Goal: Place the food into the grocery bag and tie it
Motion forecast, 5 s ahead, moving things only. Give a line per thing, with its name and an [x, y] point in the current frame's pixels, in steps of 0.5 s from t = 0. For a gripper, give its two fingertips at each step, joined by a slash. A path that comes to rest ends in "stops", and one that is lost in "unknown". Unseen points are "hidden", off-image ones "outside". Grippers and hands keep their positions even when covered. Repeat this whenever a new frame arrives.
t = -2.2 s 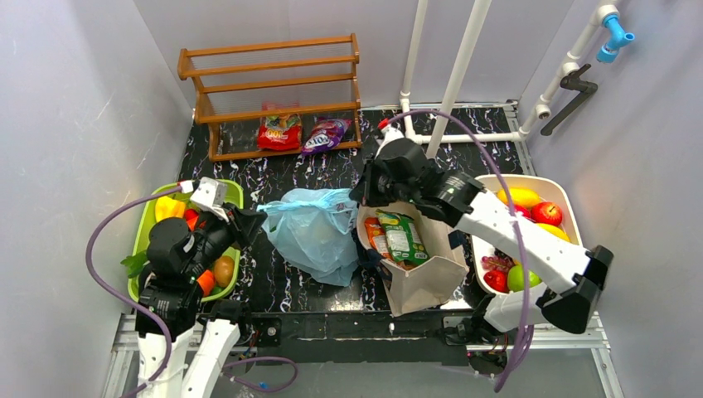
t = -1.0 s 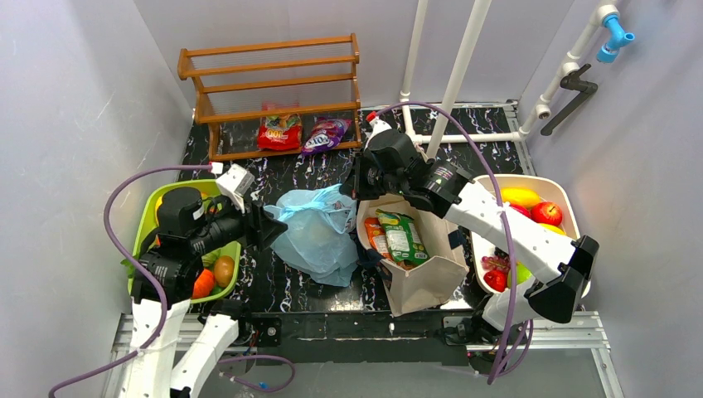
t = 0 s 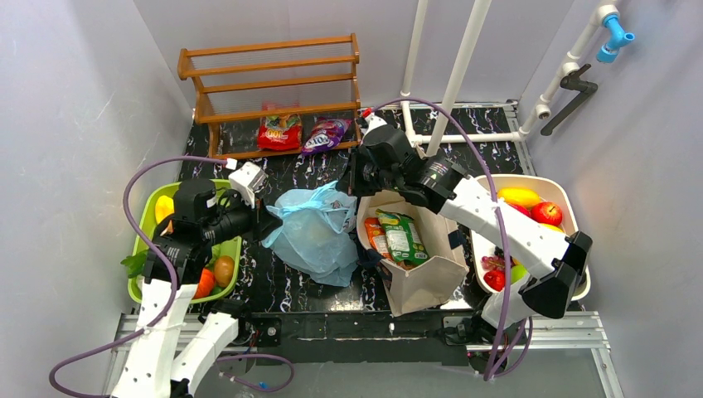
robot's left gripper: [281, 220]/[283, 221] [275, 227]/[277, 228] [263, 243]/[265, 243] [256, 242]/[273, 245] [283, 213]/[296, 217] [298, 222]/[301, 223] [288, 242]/[289, 242] [281, 266]/[291, 266] [278, 265]/[291, 264] [267, 253]/[288, 249] [262, 233]/[286, 233]
robot's right gripper: [338, 185]/[338, 185] [346, 175]/[346, 175] [350, 186]/[350, 186] [357, 180]/[357, 180] [355, 178]/[355, 178] [355, 180]/[355, 180] [357, 186]/[357, 186] [364, 183]/[364, 183] [364, 182]/[364, 182] [361, 182]/[374, 181] [350, 194]/[374, 190]

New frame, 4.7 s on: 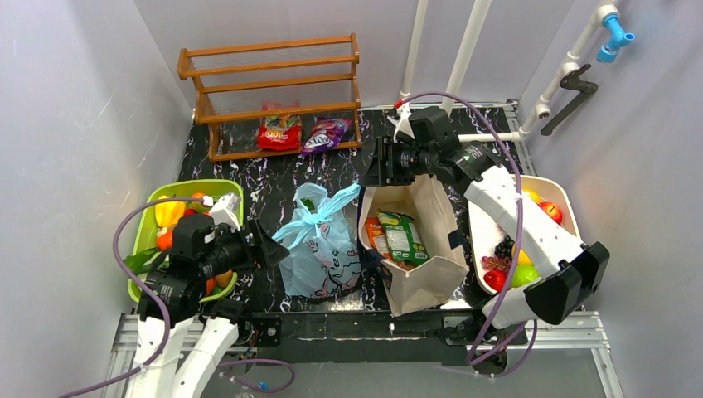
light blue plastic bag: [320, 243] [320, 243] [319, 244] [316, 245] [315, 245] [315, 246] [314, 236] [313, 217] [323, 195] [362, 186] [389, 191]
robot's left gripper: [268, 254]/[288, 250] [262, 230]/[286, 231] [279, 200]/[306, 214] [301, 199]/[332, 220] [290, 202]/[325, 219] [286, 201]/[325, 216] [300, 223]/[318, 230] [309, 219]/[312, 220] [305, 194]/[308, 195] [326, 163]/[329, 165] [379, 157]/[381, 159]
robot's right gripper: [361, 182]/[375, 182] [351, 194]/[375, 190] [364, 196]/[392, 194] [377, 198]/[406, 195] [381, 206]/[411, 203] [381, 207]/[412, 204] [382, 208]/[413, 205] [409, 199]/[444, 196] [436, 214]/[465, 212] [435, 219]/[435, 219] [433, 219]/[433, 219]

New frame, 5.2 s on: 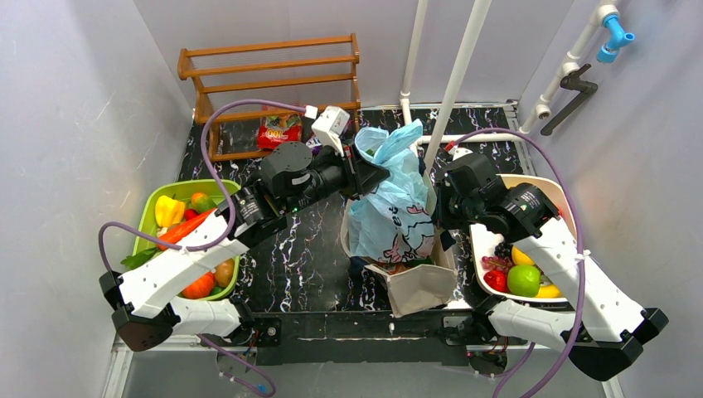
light blue plastic bag: [391, 196] [389, 212] [389, 220] [390, 222] [391, 224] [391, 224] [391, 224] [381, 213] [374, 211] stops
beige canvas grocery bag: [400, 239] [397, 239] [396, 238] [395, 237] [393, 236] [393, 236] [393, 236] [384, 228] [377, 228] [373, 233] [378, 224]
robot's left gripper: [387, 171]/[389, 171] [388, 197]/[390, 197] [393, 212]/[395, 212] [402, 223]/[404, 223] [391, 221]/[394, 221] [363, 204]/[393, 204] [301, 209]/[335, 210] [331, 229]/[333, 229] [347, 193]/[349, 193] [364, 196]/[366, 196] [367, 198]/[369, 198]
robot's right gripper: [433, 219]/[433, 219] [433, 218]/[433, 218] [432, 218]/[432, 218] [432, 218]/[432, 218] [433, 218]/[433, 218] [433, 218]/[433, 218] [432, 218]/[432, 218] [430, 218]/[430, 218] [404, 207]/[404, 207] [383, 214]/[383, 214] [384, 220]/[384, 220]

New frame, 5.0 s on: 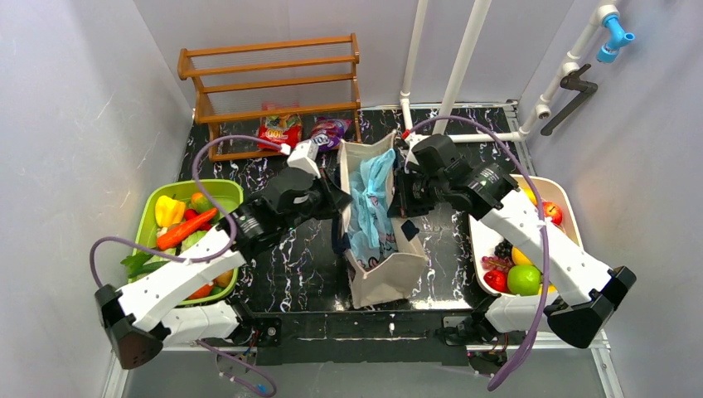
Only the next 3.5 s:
light blue plastic bag: [371, 209] [356, 190] [349, 194] stops
beige canvas grocery bag: [378, 224] [364, 201] [356, 212] stops
robot's left gripper: [350, 197]/[351, 196] [329, 180]/[331, 180] [310, 181]/[343, 179] [268, 182]/[306, 184] [235, 206]/[275, 210] [223, 223]/[262, 227] [238, 228]/[274, 239] [241, 227]/[277, 239]
robot's right gripper: [388, 213]/[388, 213] [378, 188]/[378, 188] [373, 196]/[388, 195] [382, 182]/[400, 180] [410, 183]/[431, 179] [421, 211]/[443, 207] [421, 216]/[446, 212] [423, 219]/[447, 214]

